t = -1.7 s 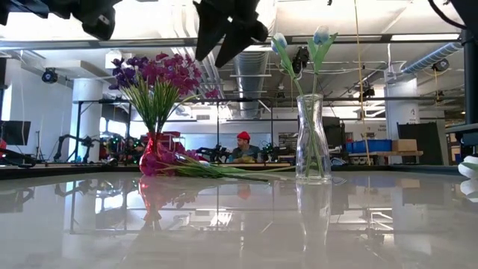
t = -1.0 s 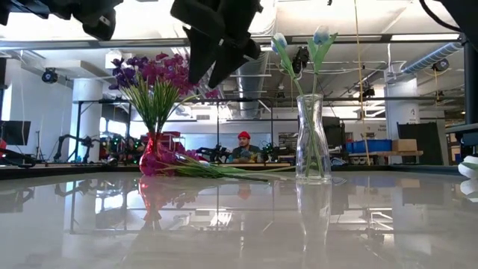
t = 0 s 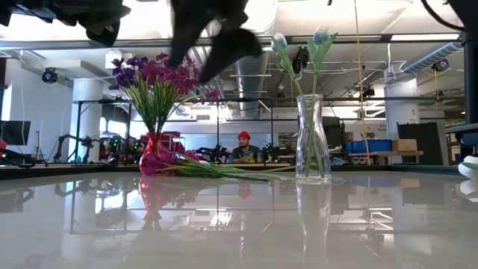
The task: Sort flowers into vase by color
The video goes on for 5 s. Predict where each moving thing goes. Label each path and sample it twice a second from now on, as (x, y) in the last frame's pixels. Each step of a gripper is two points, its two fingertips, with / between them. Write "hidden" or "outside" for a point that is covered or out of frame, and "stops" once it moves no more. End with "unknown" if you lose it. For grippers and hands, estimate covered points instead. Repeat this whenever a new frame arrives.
magenta flower bunch: (185, 164) (185, 164) (185, 164) (185, 164) (179, 167) (166, 167) (123, 118) (97, 54) (138, 37) (179, 20) (184, 18)
robot's left gripper: (128, 11)/(121, 5) outside (134, 6)/outside (135, 7)/(130, 1) (137, 12)/(133, 6) (138, 17)/(134, 11) (133, 13)/(129, 6) (122, 43)/(117, 37) (119, 38)/(113, 31) (125, 25)/(119, 18) (136, 25)/(130, 18)
robot's right gripper: (174, 63)/(200, 80) (174, 127)/(199, 125) (195, 159)/(215, 149) (185, 177)/(203, 170) (189, 185)/(196, 182) (191, 177)/(191, 177) (170, 118)/(170, 118) (175, 46)/(175, 46) outside outside outside

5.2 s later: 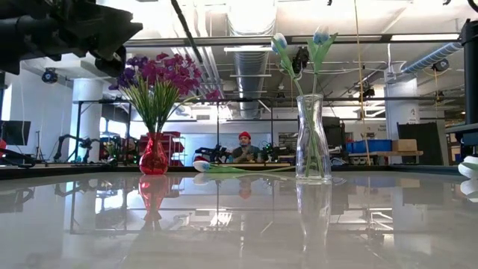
magenta flower bunch: (183, 19) (174, 19) (166, 19) (165, 19) (161, 20) (156, 20) (149, 11) (150, 10) (151, 24) (151, 38) (150, 31)
red glass vase: (154, 155) (154, 155) (154, 155) (154, 155) (154, 155) (154, 155) (154, 155) (154, 155) (160, 155) (171, 156) (179, 156)
purple and magenta bouquet: (158, 88) (158, 88) (158, 88) (158, 88) (158, 88) (158, 88) (158, 88) (158, 88) (163, 89) (174, 91) (181, 92)
robot's left gripper: (138, 24)/(132, 17) (140, 22)/(134, 15) (143, 17)/outside (165, 9)/outside outside (165, 7)/(165, 7) (157, 19)/(157, 19) (159, 19)/(159, 19) (163, 57)/(163, 57) (160, 75)/(160, 75) (160, 59)/(160, 59)
robot's right gripper: outside outside outside outside outside outside outside/(201, 1) outside/(203, 7) (187, 1)/(201, 14) (187, 1)/(201, 14) (194, 10)/(207, 21)

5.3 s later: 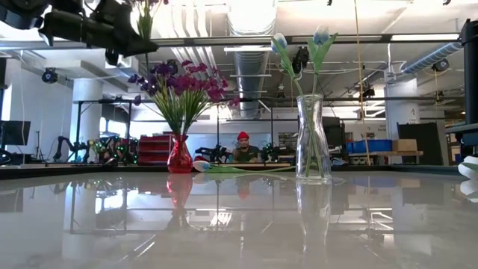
magenta flower bunch: (146, 19) (147, 19) (147, 20) (149, 22) (151, 24) (155, 28) (159, 31) (161, 33) (161, 32) (163, 34) (169, 43)
red glass vase: (179, 156) (179, 156) (179, 156) (179, 156) (179, 156) (179, 156) (179, 156) (179, 156) (173, 156) stops
purple and magenta bouquet: (181, 92) (181, 92) (181, 92) (181, 92) (181, 92) (179, 92) (174, 91) (173, 91) (167, 92) stops
robot's left gripper: (156, 49)/(156, 49) (157, 49)/(157, 49) (157, 49)/(157, 49) (159, 52)/(159, 52) (160, 54)/(160, 54) (165, 55)/(165, 55) (169, 61)/(169, 61) (169, 62)/(169, 62) (169, 61)/(169, 61) (169, 61)/(169, 61) (171, 69)/(171, 69)
robot's right gripper: outside outside/(245, 1) (261, 83)/(269, 88) (252, 116)/(261, 123) (228, 119)/(235, 125) (211, 124)/(215, 128) (202, 129)/(204, 130) (190, 134)/(192, 136) (181, 134)/(183, 135) (175, 132)/(177, 133) (175, 132)/(177, 133)

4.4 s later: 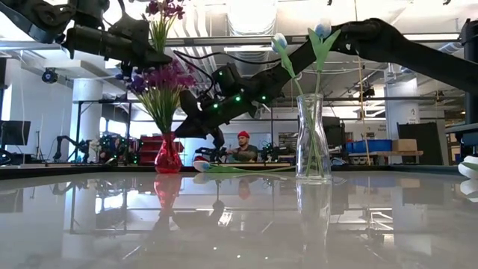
magenta flower bunch: (161, 32) (167, 41) (174, 50) (166, 42) (162, 40) (161, 42) (160, 40) (153, 26) (151, 16) (154, 9) (158, 10)
robot's left gripper: (169, 61)/(169, 61) (169, 68)/(169, 68) (178, 83)/(178, 83) (171, 72)/(171, 72) (167, 72)/(167, 72) (166, 74)/(166, 74) (165, 70)/(165, 70) (163, 56)/(163, 56) (161, 42)/(161, 42) (165, 27)/(165, 27) (170, 30)/(170, 30)
robot's right gripper: (176, 132)/(177, 134) (175, 132)/(177, 133) (175, 132)/(176, 133) (187, 141)/(189, 142) (193, 132)/(195, 133) (185, 128)/(187, 129) (182, 128)/(184, 129) (185, 114)/(187, 115) (194, 93)/(195, 93) (203, 34)/(204, 34) outside

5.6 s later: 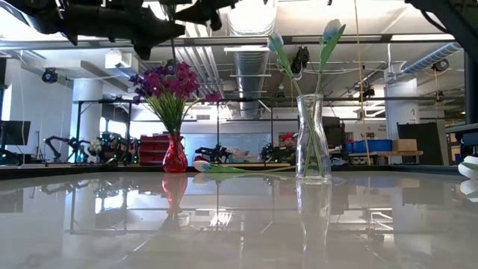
magenta flower bunch: (170, 10) (177, 10) (204, 11) (211, 14) stops
robot's left gripper: (183, 31)/(183, 31) (181, 35)/(180, 32) (149, 101)/(156, 96) (155, 113)/(164, 112) (157, 134)/(168, 135) (163, 142)/(173, 143) (163, 144)/(174, 144) (163, 143)/(180, 142) (169, 141)/(187, 141) (167, 147)/(186, 145) (166, 147)/(184, 144)
robot's right gripper: (160, 1)/(172, 15) (168, 9)/(169, 10) outside (203, 3)/(203, 3) (205, 5)/(205, 6) (206, 7)/(206, 7) (206, 7)/(206, 7) (206, 7)/(206, 8) stops

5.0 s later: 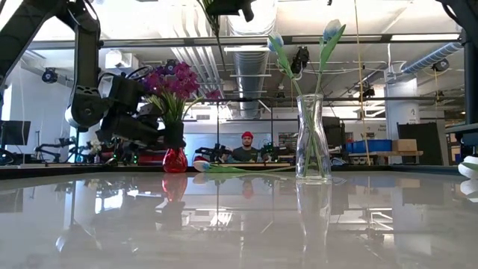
magenta flower bunch: (213, 16) (213, 16) (213, 17) (213, 17) (209, 17) (201, 25) (197, 46) (199, 47) (200, 49) (194, 60) (193, 63)
purple and magenta bouquet: (170, 91) (170, 91) (170, 91) (172, 90) (169, 87) (166, 85) stops
clear glass vase: (312, 140) (312, 140) (312, 140) (312, 140) (312, 140) (314, 140) (318, 140) (327, 138) (325, 137) (333, 140) (362, 155)
blue-white tulip with curved stem: (293, 78) (293, 78) (293, 78) (293, 78) (293, 78) (293, 80) (295, 84) (298, 84) (297, 86) (299, 98) (308, 146)
blue-white tulip with straight stem: (321, 72) (321, 72) (321, 72) (321, 72) (321, 72) (322, 72) (324, 72) (327, 72) (320, 76) (323, 88) (318, 141)
robot's left gripper: (166, 147)/(184, 144) (169, 146)/(181, 145) (170, 146)/(180, 145) (173, 147)/(181, 146) (170, 148)/(178, 145) (166, 149)/(174, 146) (165, 149)/(172, 146) (162, 148)/(170, 146) stops
robot's right gripper: (206, 11)/(207, 12) (206, 12)/(207, 12) (207, 13)/(207, 13) (208, 14)/(208, 14) (208, 14)/(208, 15) (194, 20)/(194, 21) (191, 54)/(192, 54) (192, 54)/(193, 54) (194, 59)/(194, 60) (191, 64)/(191, 65) (187, 72)/(188, 72)

